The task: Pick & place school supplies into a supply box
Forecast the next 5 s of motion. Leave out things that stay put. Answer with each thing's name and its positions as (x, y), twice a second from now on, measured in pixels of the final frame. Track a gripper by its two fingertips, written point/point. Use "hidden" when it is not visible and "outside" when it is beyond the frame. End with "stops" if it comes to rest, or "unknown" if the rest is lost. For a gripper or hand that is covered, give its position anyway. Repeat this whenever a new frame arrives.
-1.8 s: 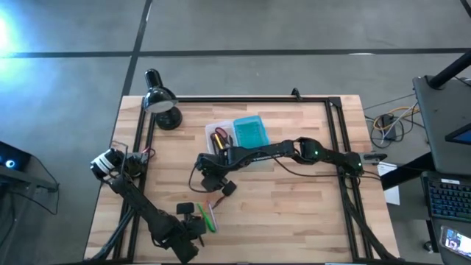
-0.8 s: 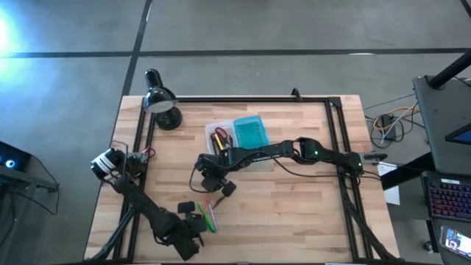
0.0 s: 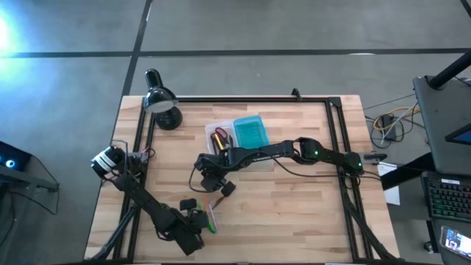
orange pencil: (208, 201) (208, 200) (211, 194) (216, 157) (218, 149) (219, 148) stops
brown pen: (224, 197) (224, 197) (224, 197) (224, 197) (224, 197) (224, 197) (224, 197) (224, 197) (224, 197) (224, 192) (221, 181)
robot's left gripper: (203, 225)/(203, 225) (202, 224)/(202, 224) (194, 218)/(194, 218) (184, 199)/(184, 199) (183, 185)/(183, 185) (179, 182)/(179, 182) (179, 180)/(179, 180) (180, 181)/(180, 181) (185, 188)/(185, 188) (189, 193)/(189, 193) (190, 194)/(190, 194)
robot's right gripper: (208, 187)/(204, 183) (211, 186)/(210, 184) (215, 184)/(215, 183) (222, 158)/(222, 158) (245, 138)/(246, 138) (240, 154)/(240, 154) (235, 154)/(235, 153) (233, 161)/(238, 156) (243, 194)/(238, 186) (232, 197)/(227, 189) (229, 198)/(227, 193)

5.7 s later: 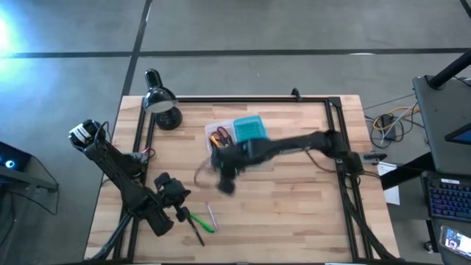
brown pen: (218, 166) (223, 158) (227, 149) stops
black pen: (196, 230) (196, 230) (196, 230) (196, 230) (196, 230) (202, 214) (214, 172) (224, 146) (227, 149) stops
green pen: (202, 222) (202, 222) (202, 222) (202, 222) (202, 222) (202, 222) (202, 222) (202, 222) (202, 222) (203, 216) (211, 183)
robot's left gripper: (190, 193)/(190, 193) (192, 192)/(192, 192) (193, 226)/(193, 226) (195, 232)/(192, 237) (196, 230)/(193, 235) (191, 233)/(191, 234) (219, 152)/(220, 152) (220, 142)/(222, 142) (203, 191)/(203, 196) (202, 218)/(201, 223) (203, 218)/(202, 220)
robot's right gripper: (222, 176)/(222, 175) (225, 150)/(228, 149) (228, 171)/(229, 161) (254, 178)/(256, 168) (258, 177)/(260, 167) (274, 168)/(275, 160) (281, 149)/(285, 145) (277, 151)/(281, 147) (276, 158)/(280, 153) (276, 160)/(280, 155) (277, 162)/(280, 157)

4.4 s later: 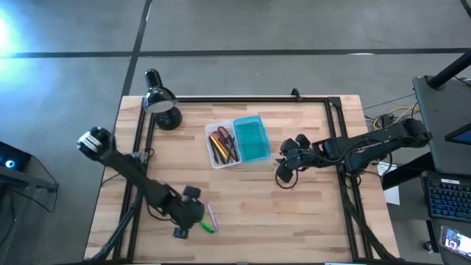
green pen: (202, 222) (209, 190) (217, 157) (224, 147) (227, 149) stops
lilac pen: (213, 216) (216, 212) (219, 208) (221, 206) (221, 206) (221, 206) (221, 206) hidden (220, 144) (220, 148) (220, 152)
robot's left gripper: (199, 216)/(198, 221) (203, 219)/(202, 223) (206, 203)/(206, 204) (223, 138)/(225, 137) (221, 150)/(223, 152) (198, 169)/(199, 171) (190, 171)/(191, 174) (185, 171)/(186, 175) (180, 173)/(182, 176) (196, 164)/(197, 165) (202, 152)/(203, 153)
robot's right gripper: (276, 160)/(280, 155) (277, 162)/(280, 157) (278, 155)/(281, 150) (276, 149)/(281, 146) (262, 172)/(264, 167) (232, 197)/(232, 191) (221, 214)/(222, 206) (223, 206)/(224, 203) (217, 158)/(217, 158) (225, 147)/(229, 144) (265, 127)/(271, 122)

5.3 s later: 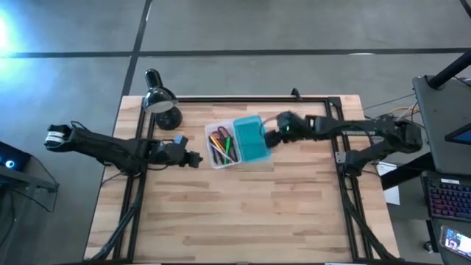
clear supply box with teal lid: (238, 142) (233, 143) (233, 142) (229, 138) (229, 138) (228, 138) (227, 138) (243, 151) stops
orange pencil: (222, 149) (216, 149) (216, 151) (213, 151) (214, 151) (215, 151) (216, 152) hidden hidden hidden hidden
green pen: (228, 150) (222, 150) (222, 150) (219, 149) (219, 150) (220, 151) (221, 152) hidden hidden hidden hidden
lilac pen: (220, 152) (217, 151) (216, 152) (210, 153) (210, 153) (211, 153) (211, 153) hidden hidden hidden hidden
robot's left gripper: (199, 159)/(202, 159) (198, 161)/(201, 162) (201, 158)/(204, 160) (203, 158)/(206, 159) (205, 156)/(207, 158) (207, 155)/(209, 156) (207, 155)/(209, 156) (207, 153)/(210, 154) (208, 154)/(210, 155) (210, 147)/(212, 148) (196, 139)/(196, 140)
robot's right gripper: (269, 136)/(274, 134) (259, 148)/(265, 147) (260, 144)/(263, 143) (256, 135)/(256, 134) (257, 134)/(258, 134) (256, 135)/(257, 135) (244, 136)/(245, 136) (228, 148)/(231, 146) (230, 136)/(232, 135) (239, 151)/(241, 149) (257, 107)/(259, 104)

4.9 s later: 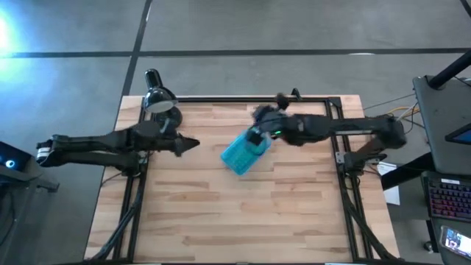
robot's left gripper: (198, 141)/(199, 142) (180, 138)/(179, 140) (172, 143)/(171, 146) (174, 147)/(173, 150) (174, 147)/(173, 150) (175, 146)/(175, 149) (177, 147)/(176, 149) (178, 148)/(178, 151) (178, 148)/(178, 151) (178, 148)/(178, 151) (180, 145)/(180, 149)
robot's right gripper: (250, 113)/(252, 110) (284, 111)/(286, 108) (275, 147)/(275, 143) (290, 146)/(290, 144) (298, 146)/(298, 144) (304, 146)/(303, 144) (301, 148)/(301, 146) stops

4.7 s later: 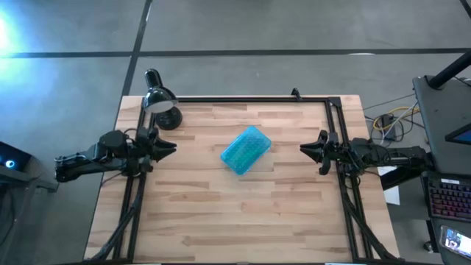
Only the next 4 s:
robot's left gripper: (178, 148)/(178, 151) (185, 156)/(184, 160) stops

